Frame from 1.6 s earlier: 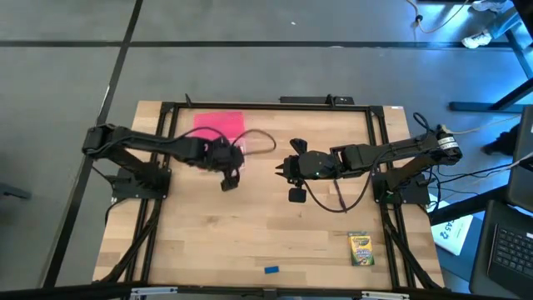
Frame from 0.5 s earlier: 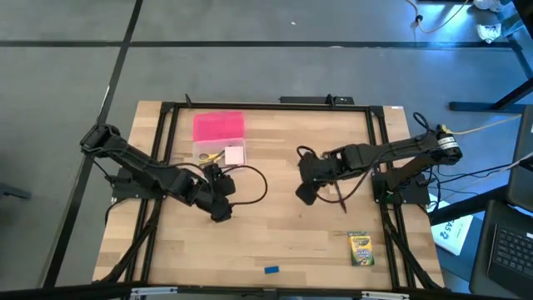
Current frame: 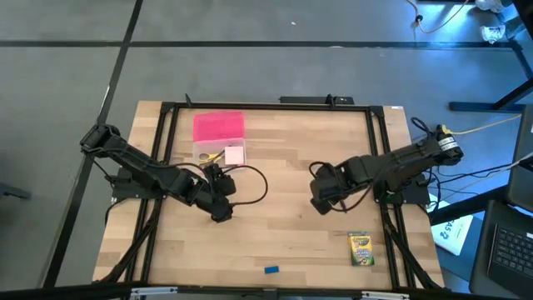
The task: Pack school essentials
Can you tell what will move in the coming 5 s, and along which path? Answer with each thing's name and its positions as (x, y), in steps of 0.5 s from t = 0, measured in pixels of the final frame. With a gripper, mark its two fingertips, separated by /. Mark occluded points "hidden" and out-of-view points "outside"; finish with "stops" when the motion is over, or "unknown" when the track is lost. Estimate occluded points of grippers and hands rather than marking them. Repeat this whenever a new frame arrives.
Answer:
dark pen: (340, 196) (340, 196) (340, 196) (340, 196) hidden hidden hidden hidden hidden (295, 164) (294, 163)
robot's left gripper: (231, 180)/(237, 203) (231, 180)/(237, 203) (231, 180)/(237, 203) (231, 181)/(237, 203) (231, 181)/(237, 203) (231, 181)/(237, 203) (231, 181)/(237, 203) (231, 181)/(237, 203) (231, 181)/(237, 203) (228, 183)/(234, 205) (206, 163)/(221, 179)
robot's right gripper: (330, 197)/(333, 194) (335, 201)/(338, 198) (335, 198)/(338, 195) (338, 199)/(345, 193) (344, 203)/(351, 198) (340, 207)/(346, 202) (342, 208)/(347, 203) (342, 206)/(345, 204) (333, 201)/(336, 199) (309, 185)/(311, 182) (299, 173)/(301, 170)

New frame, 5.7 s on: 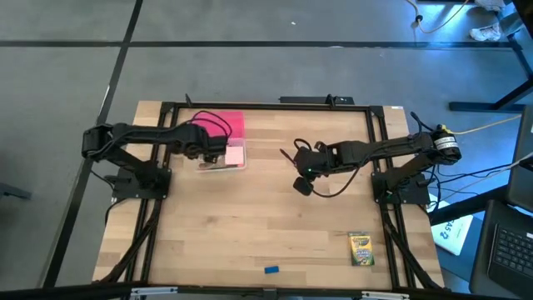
dark pen: (292, 162) (292, 161) (292, 161) (292, 161) (291, 161) (290, 161) (288, 160) (270, 153) (258, 150) (256, 154) (255, 157)
clear pencil case with pink lid: (220, 141) (223, 140) (228, 140) (233, 139) (236, 139) (239, 139) stops
pale pink sticky note pad: (234, 155) (237, 155) (242, 155) (247, 154) (250, 154) (253, 154) stops
robot's left gripper: (183, 149)/(203, 155) (170, 148)/(191, 153) (176, 146)/(196, 151) (186, 144)/(205, 150) (186, 144)/(205, 150) (193, 143)/(212, 149) (207, 139)/(225, 148) (212, 142)/(228, 153) (214, 149)/(228, 164) stops
robot's right gripper: (299, 171)/(301, 168) (298, 170)/(299, 167) (298, 170)/(299, 167) (298, 170)/(299, 167) (298, 170)/(299, 167) (298, 170)/(299, 167) (293, 169)/(295, 166) (274, 157)/(275, 154) (259, 153)/(260, 149) (259, 160)/(260, 157) (259, 162)/(260, 159)

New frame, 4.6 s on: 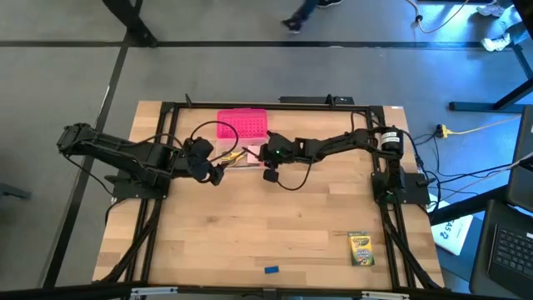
robot's left gripper: (214, 149)/(228, 163) (214, 149)/(228, 163) (214, 149)/(228, 163) (213, 149)/(228, 164) (220, 169)/(229, 189) (232, 186)/(238, 207) (245, 193)/(245, 218) stops
robot's right gripper: (259, 160)/(260, 157) (259, 163)/(260, 159) (259, 164)/(260, 158) (268, 168)/(268, 161) (285, 202)/(283, 195) (316, 214)/(318, 207) (337, 224)/(342, 220) (342, 226)/(348, 222) (344, 233)/(349, 230) (343, 233)/(349, 232) (344, 236)/(351, 235)

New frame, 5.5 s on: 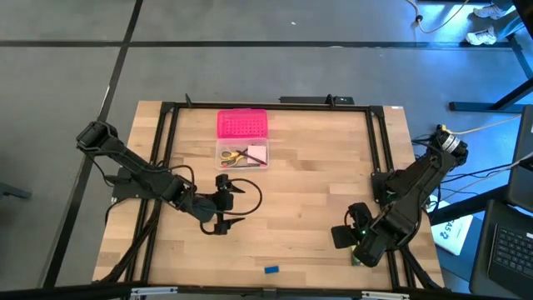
yellow crayon box: (361, 249) (361, 249) (361, 249) (359, 249) (359, 249) (357, 248) (356, 247) (354, 247) (350, 246) (331, 234) (305, 208)
robot's right gripper: (344, 237)/(350, 236) (338, 242)/(357, 237) (346, 251)/(368, 246) (350, 256)/(373, 251) (353, 254)/(375, 249) (351, 253)/(373, 248) (346, 250)/(367, 244) (346, 253)/(364, 246) (345, 254)/(361, 248) (327, 243)/(341, 233) (304, 222)/(315, 209)

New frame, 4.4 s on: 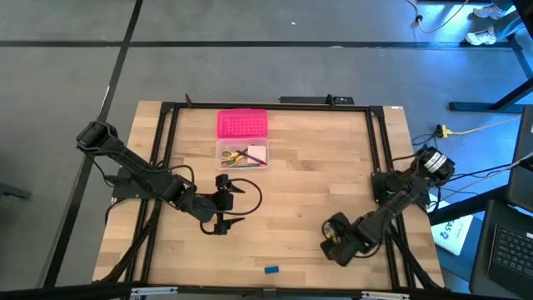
yellow crayon box: (336, 238) (311, 216) (281, 177) (264, 153) (254, 145) (255, 147) (260, 151) stops
robot's left gripper: (245, 193)/(245, 218) (245, 193)/(245, 218) (245, 192)/(245, 217) (239, 180)/(242, 205) (231, 164)/(240, 186) (231, 158)/(241, 180) (231, 159)/(241, 181) (231, 157)/(241, 178) (230, 152)/(241, 172) stops
robot's right gripper: (332, 246)/(346, 237) (310, 228)/(321, 215) (283, 192)/(291, 177) (265, 159)/(269, 142) (252, 153)/(254, 136) (254, 157)/(255, 140) (260, 160)/(260, 144) stops

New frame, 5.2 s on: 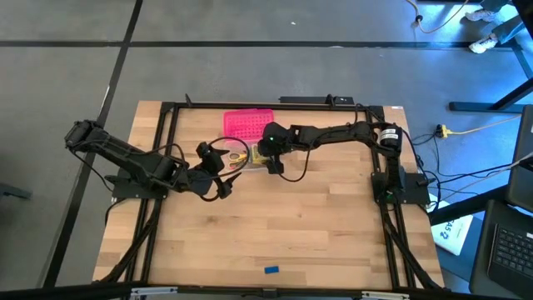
robot's left gripper: (230, 152)/(241, 172) (230, 153)/(241, 173) (231, 154)/(241, 174) (231, 154)/(241, 175) (240, 195)/(240, 219) (253, 227)/(249, 251) (261, 228)/(259, 252) (265, 237)/(260, 262) (272, 250)/(267, 276) stops
robot's right gripper: (263, 163)/(261, 144) (265, 168)/(263, 148) (283, 211)/(275, 190) (289, 235)/(282, 211) (291, 239)/(284, 215) (292, 237)/(286, 212) (297, 229)/(291, 203) (300, 227)/(294, 202) (304, 229)/(297, 203) stops

